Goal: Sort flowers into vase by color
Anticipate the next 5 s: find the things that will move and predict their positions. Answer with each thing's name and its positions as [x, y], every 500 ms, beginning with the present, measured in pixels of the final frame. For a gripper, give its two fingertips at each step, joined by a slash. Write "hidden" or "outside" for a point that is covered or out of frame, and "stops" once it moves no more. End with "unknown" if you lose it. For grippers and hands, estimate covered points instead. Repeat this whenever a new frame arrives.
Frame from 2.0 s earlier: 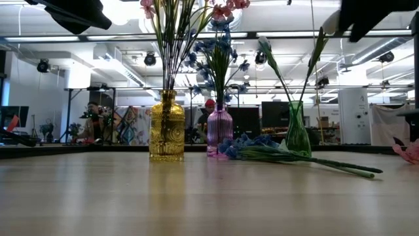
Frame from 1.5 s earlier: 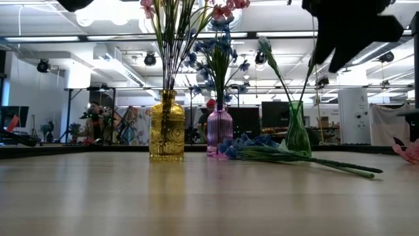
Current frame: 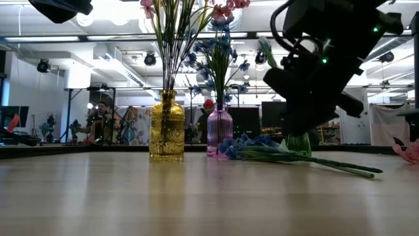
white tulip: [314, 158] [314, 158] [316, 158] [335, 151] [313, 138] [312, 93] [312, 48] hidden hidden hidden hidden
blue flower bunch: [289, 154] [289, 154] [291, 154] [306, 153] [299, 153] stops
robot's left gripper: [87, 10]/[87, 10] [86, 13]/[86, 13] [87, 13]/[87, 13] [87, 14]/[87, 14] [87, 14]/[86, 14] [86, 15]/[86, 15] [86, 16]/[86, 16] [96, 5]/[96, 5] outside outside outside
robot's right gripper: [285, 134]/[294, 136] [287, 146]/[299, 147] [292, 160]/[302, 159] [309, 157]/[311, 156] [294, 137]/[294, 137] [288, 94]/[288, 94] [294, 43]/[294, 43] [292, 15]/[292, 15] outside outside outside

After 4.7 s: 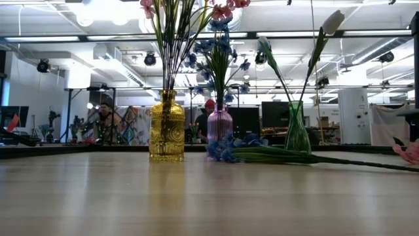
white tulip: hidden hidden hidden hidden hidden hidden hidden hidden hidden [294, 16] [292, 25]

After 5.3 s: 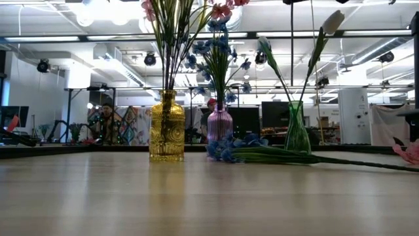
white tulip: [292, 28] [295, 29] [293, 33] [291, 37] [290, 41] [290, 44] [291, 59] [293, 71] stops
robot's left gripper: outside outside outside outside outside outside outside outside outside [88, 21]/outside [77, 34]/[61, 15]
robot's right gripper: [284, 2]/[285, 2] [288, 10]/[289, 10] [284, 21]/[284, 21] [283, 23]/[283, 23] [283, 25]/[283, 25] [282, 25]/[283, 25] [278, 25]/[285, 26] [274, 16]/[287, 18] outside outside outside

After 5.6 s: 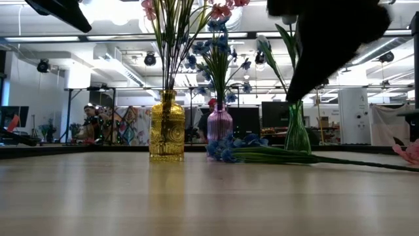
robot's left gripper: [87, 29]/[74, 10] [91, 28]/[80, 10] [93, 26]/[83, 9] [93, 26]/[84, 8] [96, 25]/[87, 7] [96, 12]/outside outside outside outside outside outside
robot's right gripper: [291, 100]/[291, 97] [287, 147]/[293, 139] [292, 165]/[300, 160] [296, 164]/[297, 163] [292, 155]/[292, 155] [335, 35]/[334, 36] outside outside outside outside outside

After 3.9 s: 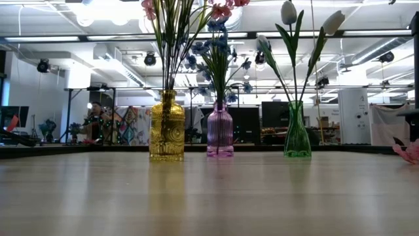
white tulip: [293, 73] [293, 73] [293, 73] [293, 73] [293, 73] [293, 73] [293, 73] [292, 74] [285, 77] stops
blue flower bunch: hidden hidden hidden hidden hidden hidden hidden [253, 24] [242, 30] stops
robot's left gripper: outside outside outside outside outside outside outside outside outside [147, 23]/[148, 22] [160, 48]/[161, 48]
robot's right gripper: outside outside outside outside outside outside outside [250, 16]/[251, 17] [234, 32]/[235, 33] [236, 34]/[237, 35] [236, 35]/[237, 36]

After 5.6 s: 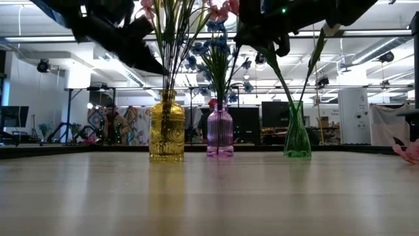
blue flower bunch: [242, 33] [241, 34] [240, 35] [239, 36] [238, 38] [238, 39] [238, 40] [238, 41] [236, 41] [234, 42] [232, 43]
robot's left gripper: [167, 73]/[167, 73] [176, 89]/[175, 89] [182, 96]/[182, 96] stops
robot's right gripper: [235, 40]/[236, 41] [234, 45]/[235, 46] [233, 43]/[234, 44] [232, 46]/[233, 47] [230, 47]/[231, 47] [229, 49]/[230, 49] [228, 50]/[229, 51] [228, 50]/[229, 51] [223, 51]/[224, 52] [221, 54]/[222, 54] [221, 56]/[222, 56]

